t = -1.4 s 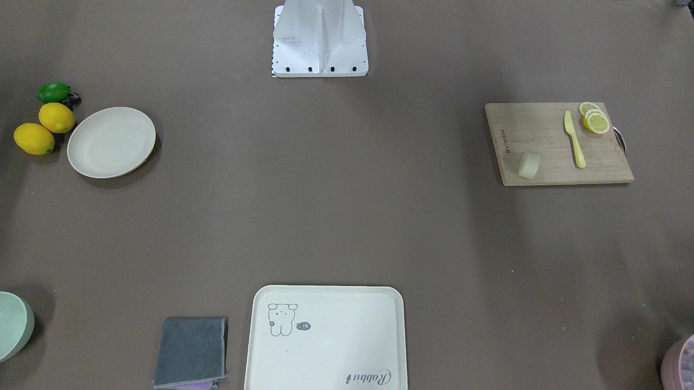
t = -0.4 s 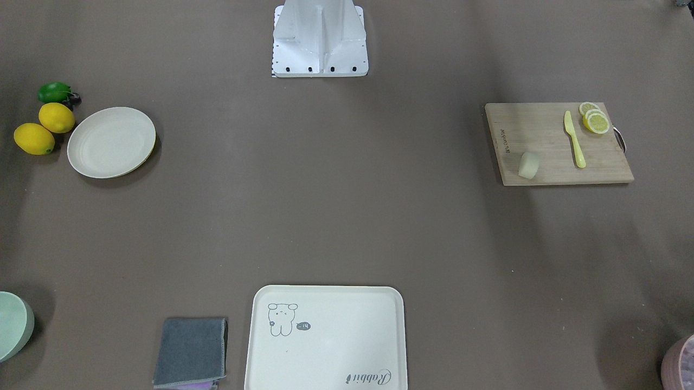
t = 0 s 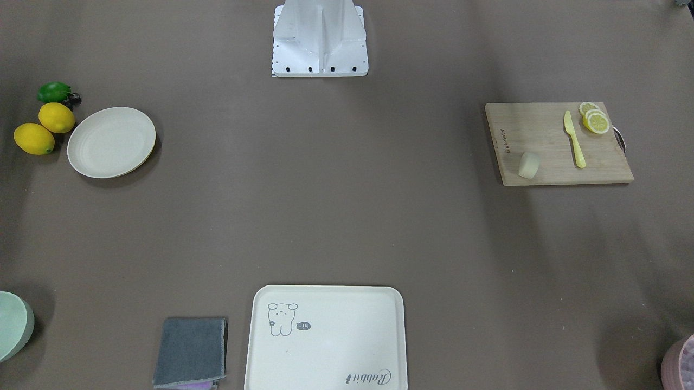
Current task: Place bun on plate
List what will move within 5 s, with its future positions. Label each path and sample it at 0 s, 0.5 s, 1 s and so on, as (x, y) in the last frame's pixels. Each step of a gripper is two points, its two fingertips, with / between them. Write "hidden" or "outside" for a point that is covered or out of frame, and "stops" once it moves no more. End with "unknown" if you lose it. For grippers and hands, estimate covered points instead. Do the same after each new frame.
round white plate: (112, 142) (112, 142) (112, 142) (112, 142) (112, 142) (112, 142) (112, 142) (114, 142) (119, 143) (151, 149) (194, 158)
robot's left gripper: outside outside outside outside outside/(692, 115) outside/(675, 123) (690, 139)/(652, 128) (673, 143)/(637, 133) (672, 143)/(636, 133) (668, 144)/(632, 136) (633, 152)/(598, 148)
robot's right gripper: outside outside outside outside (16, 161)/outside (63, 155)/(29, 169) (80, 155)/(44, 169) (95, 155)/(68, 167) (91, 160)/(85, 162) (103, 161)/(99, 162) (163, 168)/(162, 169)

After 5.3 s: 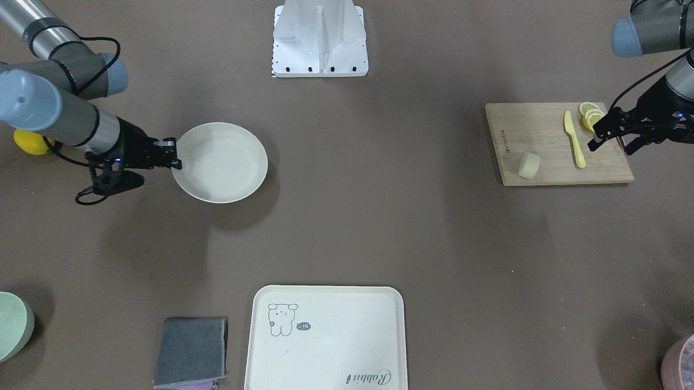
round white plate: (219, 163) (262, 162) (306, 162) (343, 161) stops
pale bun: (529, 165) (529, 165) (529, 165) (529, 165) (531, 165) (534, 166) (505, 172) (465, 177) (389, 170) (346, 167) (347, 171)
robot's left gripper: (609, 152)/(575, 149) (564, 149)/(530, 144) (545, 150)/(513, 143) (545, 164)/(513, 154) (550, 173)/(520, 163) (541, 172)/(523, 166) (527, 170)/(514, 165) (467, 180)/(452, 175) (371, 169)/(356, 167) (354, 170)/(339, 168) (356, 171)/(338, 169)
robot's right gripper: (215, 164)/(214, 165) (275, 161)/(274, 162) (300, 166)/(298, 166) (309, 163)/(307, 163) (312, 161)/(310, 161) (321, 163)/(297, 167) (290, 179)/(255, 183) (210, 198)/(176, 202) (128, 204)/(93, 212) (111, 204)/(75, 213) (109, 203)/(74, 212)

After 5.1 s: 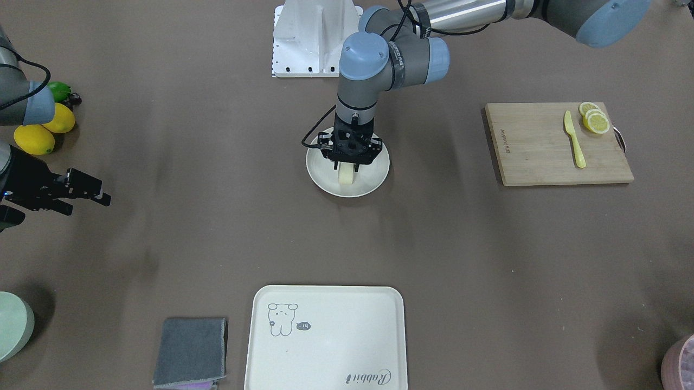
robot's left gripper: (356, 171)/(337, 169) (373, 175)/(343, 172) (486, 194)/(445, 185) (661, 189)/(616, 178) outside/(681, 166) outside/(683, 162) outside/(681, 159) outside/(678, 153) stops
robot's right gripper: (109, 203)/(74, 212) (100, 199)/(65, 209) (31, 204)/outside outside outside stops

